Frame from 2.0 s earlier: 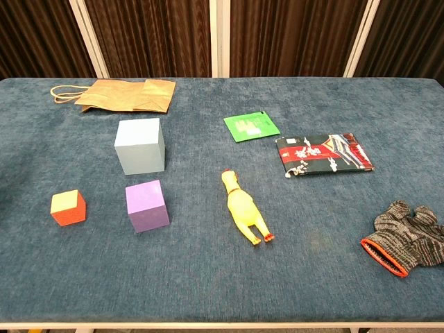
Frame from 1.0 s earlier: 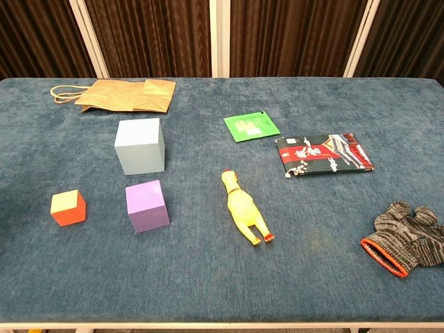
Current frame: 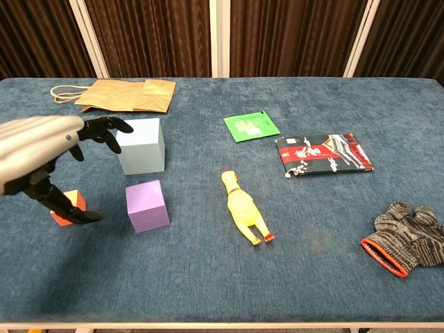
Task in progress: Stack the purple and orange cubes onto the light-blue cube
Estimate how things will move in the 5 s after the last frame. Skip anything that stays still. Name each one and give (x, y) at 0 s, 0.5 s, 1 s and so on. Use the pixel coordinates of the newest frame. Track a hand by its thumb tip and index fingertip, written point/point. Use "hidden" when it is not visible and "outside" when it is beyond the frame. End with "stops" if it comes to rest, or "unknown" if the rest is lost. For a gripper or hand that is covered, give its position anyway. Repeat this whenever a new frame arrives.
purple cube: (147, 206) (147, 206) (147, 206) (147, 206) (135, 199) (83, 152) (93, 134) (119, 111) (135, 112) (138, 114) (137, 117)
left robot hand: (101, 217)/(132, 130) (120, 228)/(146, 148) (135, 230)/(159, 154) (146, 222)/(166, 155) (136, 209)/(153, 148) (82, 160)/(103, 98) (88, 141)/(123, 86) (113, 116)/(151, 66) (128, 116)/(167, 70) (132, 118)/(168, 74) (132, 121)/(166, 78)

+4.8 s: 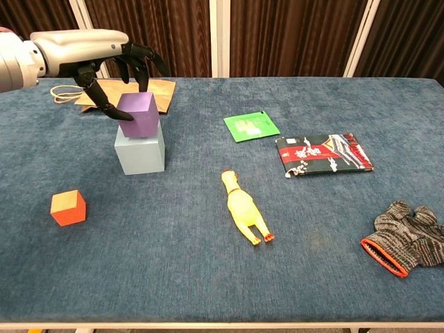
orange cube: (68, 207) (68, 207) (68, 207) (68, 207) (68, 207) (68, 207) (68, 207) (68, 207) (68, 207) (65, 199) (19, 107)
left robot hand: (132, 119)/(167, 75) (132, 124)/(165, 82) (122, 124)/(160, 70) (21, 114)/(53, 46) (26, 171)/(56, 87) (50, 216)/(83, 135) (59, 224)/(86, 147) (68, 222)/(90, 147) (69, 221)/(90, 151) (66, 207)/(84, 147) (21, 115)/(34, 53)

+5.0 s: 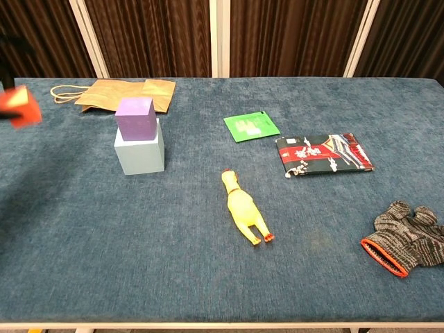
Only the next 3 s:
orange cube: (19, 107) (68, 75) (102, 73) (121, 85) (129, 91) (131, 95) (132, 97)
left robot hand: (21, 115)/(34, 53) (68, 83)/(90, 22) (101, 81)/(130, 23) (119, 93)/(151, 37) (128, 99)/(160, 45) (130, 104)/(161, 52) (107, 102)/(142, 41)

